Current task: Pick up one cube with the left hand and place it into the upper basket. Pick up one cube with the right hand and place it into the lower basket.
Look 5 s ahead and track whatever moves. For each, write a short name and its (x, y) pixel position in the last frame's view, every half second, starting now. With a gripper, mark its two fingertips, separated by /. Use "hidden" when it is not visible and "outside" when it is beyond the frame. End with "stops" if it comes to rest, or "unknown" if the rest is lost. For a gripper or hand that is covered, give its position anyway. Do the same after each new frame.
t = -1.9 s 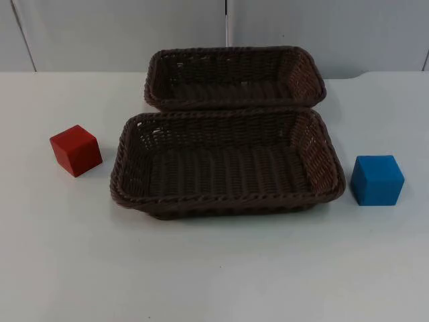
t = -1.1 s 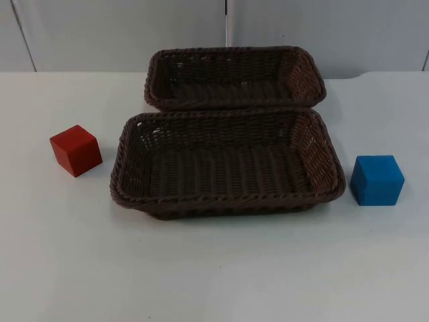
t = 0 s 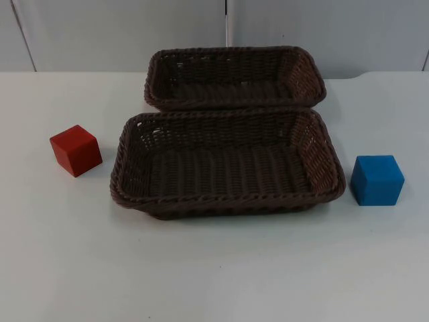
robot's left gripper: outside outside outside outside outside outside outside/(11, 71) outside/(41, 69) (17, 108)/(75, 91) (40, 114)/(95, 107) (42, 128)/(95, 122)

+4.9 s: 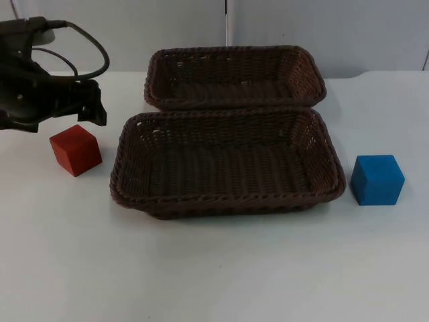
red cube: (76, 150) (76, 150) (76, 150) (76, 150) (76, 150) (69, 107) (63, 68) (58, 52) (62, 56) (66, 60) (102, 41)
robot's left gripper: (43, 126)/(96, 121) (40, 137)/(93, 140) (45, 133)/(93, 146) (55, 136)/(99, 152) (62, 148)/(94, 160) (61, 116)/(86, 124) (47, 60)/(77, 65) (43, 50)/(74, 53) (47, 58)/(77, 59) (52, 64)/(83, 62) (88, 37)/(117, 36)

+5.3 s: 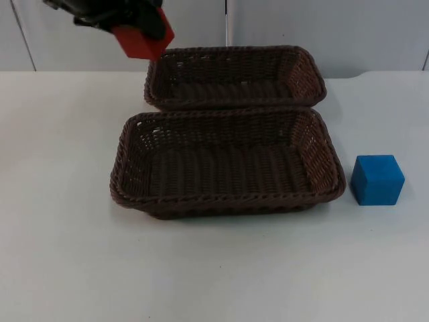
red cube: (142, 33) (195, 38) (197, 52) (199, 67) (203, 82) stops
robot's left gripper: (132, 34)/(159, 34) (183, 33)/(207, 33) (190, 59)/(213, 58) (188, 66)/(211, 65) (185, 67)/(215, 66) (191, 22)/(222, 20) outside outside outside outside outside

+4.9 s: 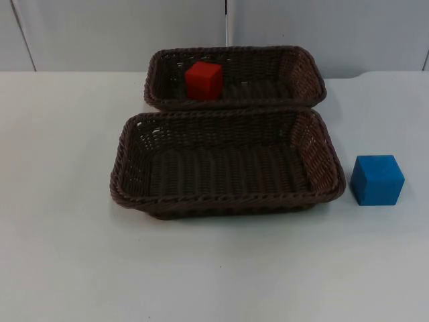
robot's right gripper: outside outside outside outside outside outside outside outside outside outside (424, 133)/outside

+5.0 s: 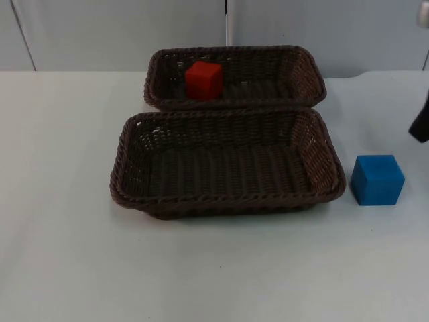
blue cube: (377, 180) (377, 180) (377, 180) (379, 178) (392, 152) (419, 85) (410, 70) (376, 73) (292, 143) (257, 162) (250, 168)
robot's right gripper: (424, 133)/outside (366, 165)/(376, 132) (366, 189)/(369, 152) (373, 199)/(372, 167) (387, 178)/(384, 158) (421, 89)/(428, 69) (416, 81)/outside (385, 83)/(405, 71) (276, 156)/(294, 138) (243, 164)/(264, 149) (241, 180)/(262, 165)

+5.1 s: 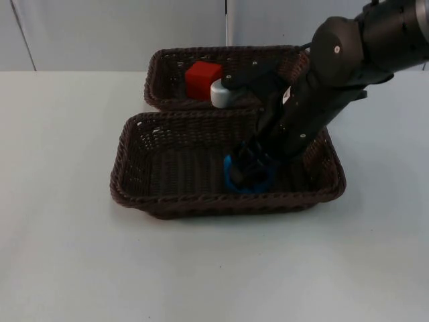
robot's right gripper: (240, 181)/(263, 164) (237, 141)/(272, 119) (260, 29)/(303, 12) outside outside outside outside outside outside outside outside

